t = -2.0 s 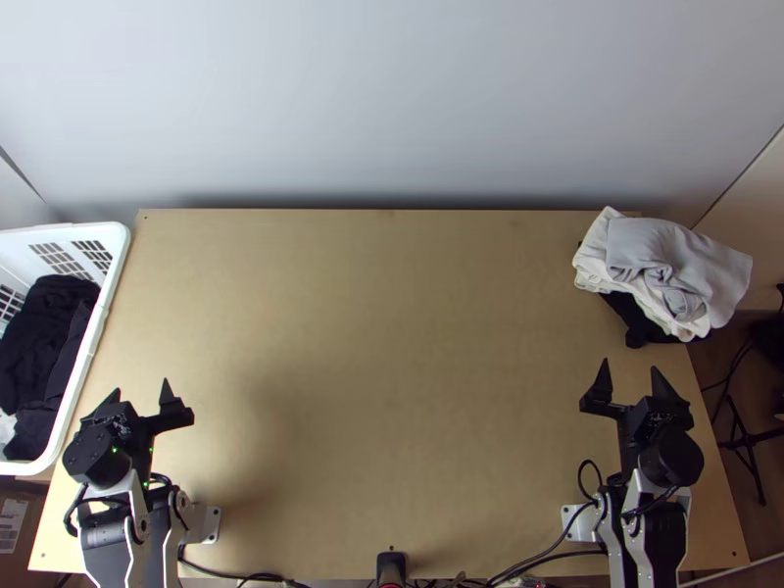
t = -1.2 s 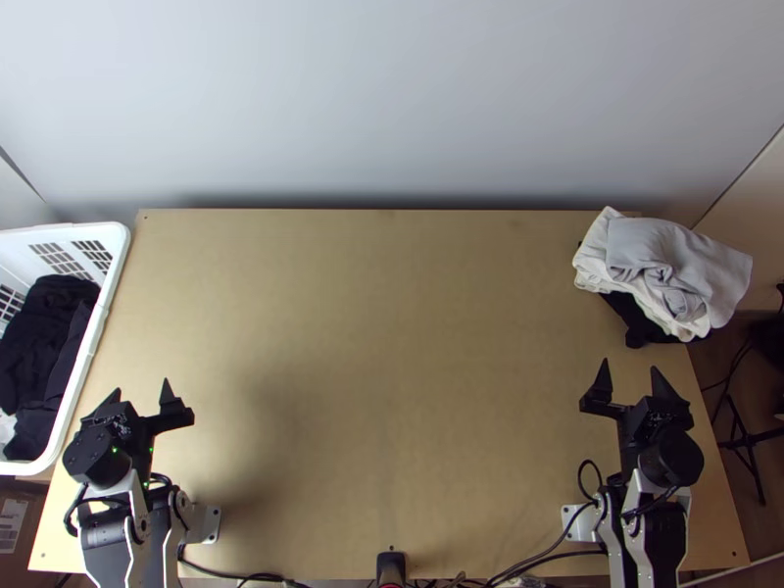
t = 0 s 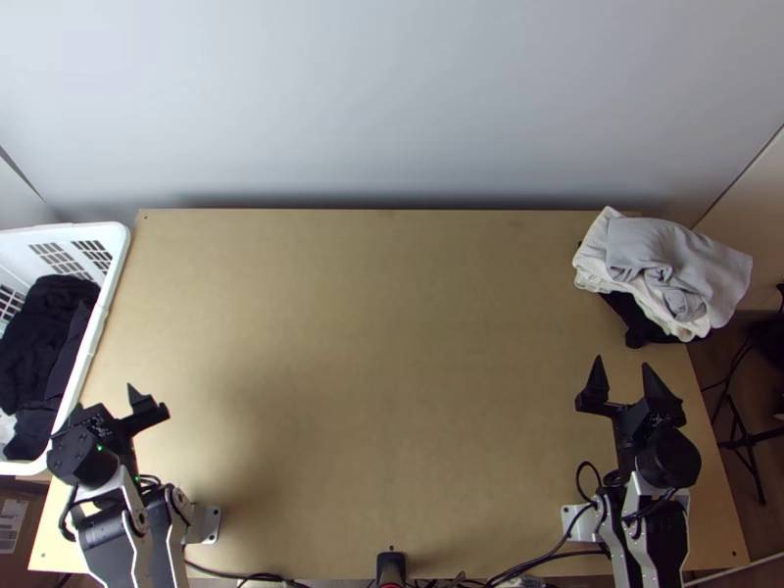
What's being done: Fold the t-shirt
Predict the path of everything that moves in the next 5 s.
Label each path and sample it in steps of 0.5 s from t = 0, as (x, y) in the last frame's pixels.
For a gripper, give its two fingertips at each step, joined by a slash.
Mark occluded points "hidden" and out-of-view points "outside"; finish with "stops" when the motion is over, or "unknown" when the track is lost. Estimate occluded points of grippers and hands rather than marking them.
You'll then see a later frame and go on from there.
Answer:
dark navy t-shirt: (44, 370) (44, 370) (44, 370) (44, 370) (44, 370) (44, 370) (44, 370) (40, 357) (34, 335) (61, 256) (186, 301)
robot's left gripper: (83, 403)/(133, 384) (43, 383)/(96, 358) (2, 327)/(54, 298) outside/(39, 304) (23, 352)/(58, 325) (44, 369)/(72, 342) (60, 370)/(73, 357) (40, 344)/(40, 344) outside outside (170, 259)/(170, 259)
robot's right gripper: (594, 355)/(643, 363) (620, 337)/(676, 347) (622, 317)/(679, 327) (621, 308)/(680, 314) (610, 315)/(669, 316) (609, 324)/(667, 325) (610, 326)/(667, 329) (606, 325)/(661, 328) (595, 326)/(650, 324) (586, 331)/(643, 322) (584, 348)/(640, 334)

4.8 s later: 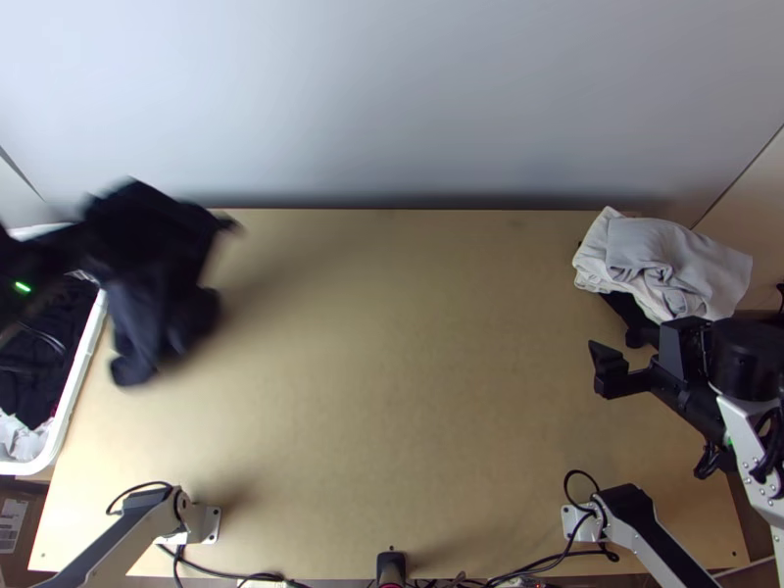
dark navy t-shirt: (157, 274) (230, 342) (250, 352) (306, 361) (352, 376) (365, 386) stops
robot's left gripper: (101, 218)/(101, 218) (219, 282)/(219, 282) (307, 300)/(307, 300) (403, 329)/(403, 329) (468, 401)/(473, 407) (428, 366)/(457, 403) (310, 321)/(345, 342) (241, 321)/(280, 331) (200, 337)/(242, 342) (182, 353)/(225, 356) (181, 353)/(223, 357)
robot's right gripper: (584, 343)/(641, 330) (586, 351)/(643, 338) (591, 353)/(647, 344) (595, 348)/(651, 343) (594, 343)/(649, 338) (577, 342)/(629, 334) (550, 344)/(599, 328) (491, 350)/(532, 325) (426, 348)/(460, 324) (398, 343)/(429, 322) (406, 335)/(415, 329)

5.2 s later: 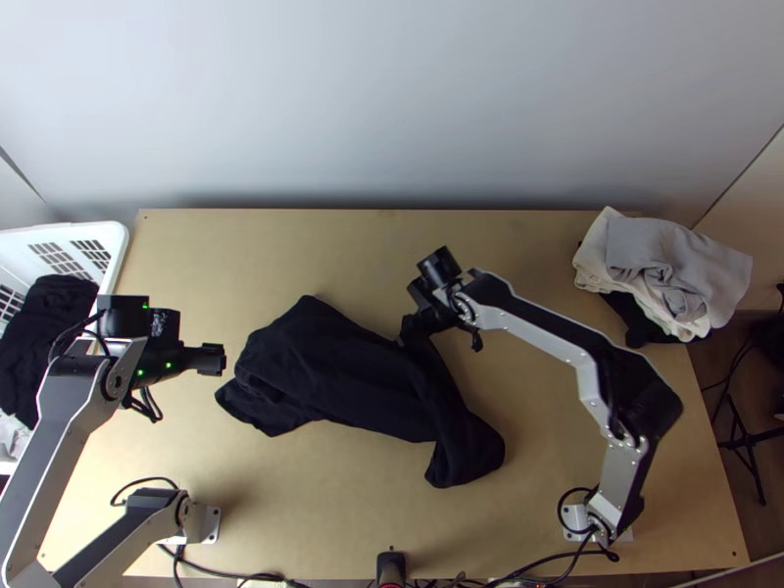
dark navy t-shirt: (365, 385) (371, 374) (410, 347) (416, 346) (419, 345) (409, 315) (396, 277) (377, 279) (400, 370) (420, 400) (422, 400)
robot's left gripper: (181, 350)/(224, 354) (196, 336)/(238, 341) (236, 322)/(275, 332) (272, 345)/(306, 360) (301, 358)/(307, 361) (292, 331)/(292, 331) (244, 270)/(244, 270) (189, 266)/(189, 266) (202, 369)/(235, 386) (236, 340)/(272, 359) (318, 318)/(351, 340)
robot's right gripper: (411, 326)/(412, 326) (428, 300)/(428, 300) (461, 273)/(462, 273) (472, 271)/(472, 271) (477, 272)/(478, 272) (495, 271)/(495, 271) (521, 236)/(522, 235) (529, 215)/(530, 214) (488, 307)/(489, 307) (514, 381)/(515, 380) (538, 368)/(539, 368)

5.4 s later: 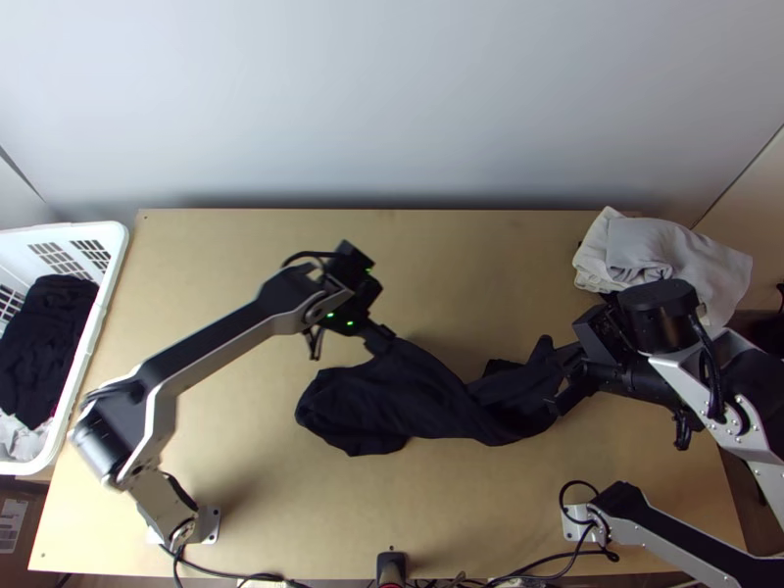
dark navy t-shirt: (424, 401) (425, 399) (425, 399) (425, 395) (426, 371) (420, 319) (381, 324) (356, 348) (344, 351) (343, 336) (345, 347)
robot's left gripper: (360, 320)/(390, 344) (386, 326)/(413, 351) (389, 336)/(415, 361) (400, 346)/(400, 346) (368, 294)/(368, 294) (240, 231)/(240, 231) (147, 265)/(148, 265) (138, 299)/(139, 299) (153, 271)/(153, 271) (178, 231)/(178, 231) (207, 307)/(208, 307)
robot's right gripper: (545, 357)/(546, 357) (546, 351)/(546, 350) (545, 349)/(546, 348) (548, 347)/(549, 346) (553, 323)/(553, 323) (558, 252)/(558, 251) (558, 215)/(559, 215) (511, 258)/(512, 257) (505, 262)/(506, 262) (509, 265)/(510, 264) (494, 327)/(494, 326)

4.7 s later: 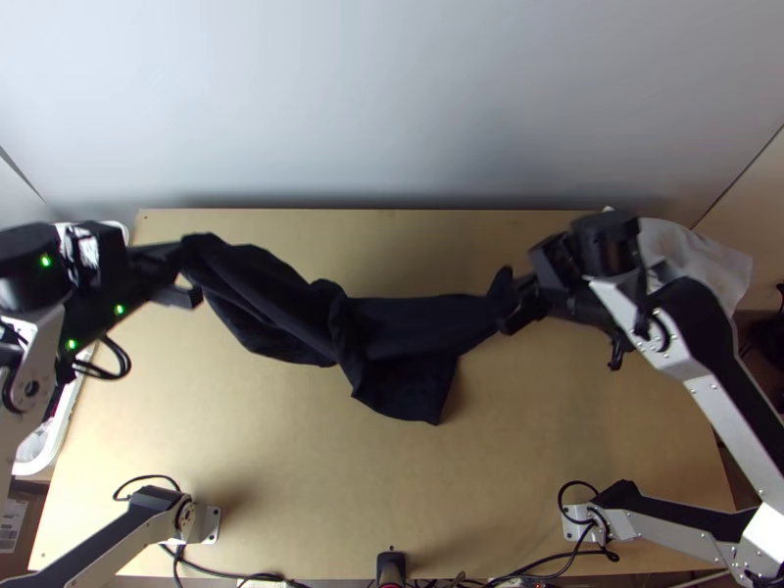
dark navy t-shirt: (343, 331) (344, 353) (341, 371) (338, 383) (338, 382) (338, 382) (337, 371) (333, 340) (330, 308) (326, 303) (321, 318)
robot's left gripper: (189, 247)/(190, 248) (213, 341)/(214, 341) (215, 407)/(245, 423) (246, 351)/(279, 364) (280, 342)/(312, 352) (297, 347)/(321, 356) (296, 336)/(296, 336) (224, 267)/(224, 267) (133, 204)/(133, 204) (100, 227)/(100, 227) (141, 248)/(141, 248)
robot's right gripper: (504, 288)/(505, 288) (491, 336)/(492, 335) (492, 331)/(492, 331) (493, 321)/(494, 321) (494, 320)/(495, 319) (497, 320)/(498, 320) (502, 315)/(503, 314) (516, 280)/(517, 279) (544, 232)/(545, 232) (541, 234)/(542, 233) (489, 240)/(489, 239)

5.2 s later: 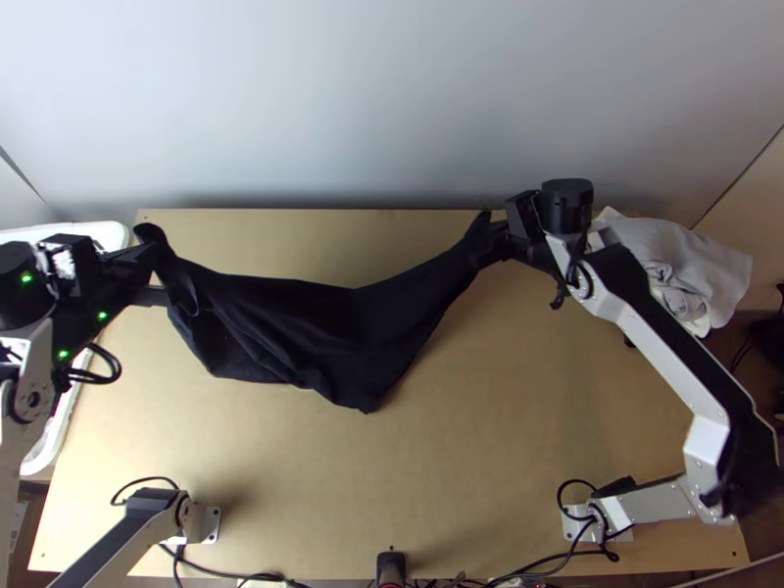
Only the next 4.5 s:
dark navy t-shirt: (318, 326) (323, 331) (324, 333) (325, 334) (325, 335) (325, 336) (324, 334) (310, 329) (298, 310) (291, 278)
robot's left gripper: (156, 246)/(156, 246) (175, 256)/(175, 256) (179, 264)/(179, 264) (179, 267)/(179, 267) (179, 274)/(179, 274) (179, 276)/(179, 276) (179, 277)/(179, 277) (165, 269)/(165, 269) (120, 247)/(120, 247) (34, 206)/(34, 206)
robot's right gripper: (483, 226)/(483, 225) (454, 248)/(474, 240) (409, 304)/(444, 276) (373, 409)/(395, 367) (353, 431)/(371, 389) (355, 421)/(374, 382) (365, 391)/(367, 388) (390, 331)/(390, 330) (450, 245)/(451, 244) (511, 201)/(512, 200)

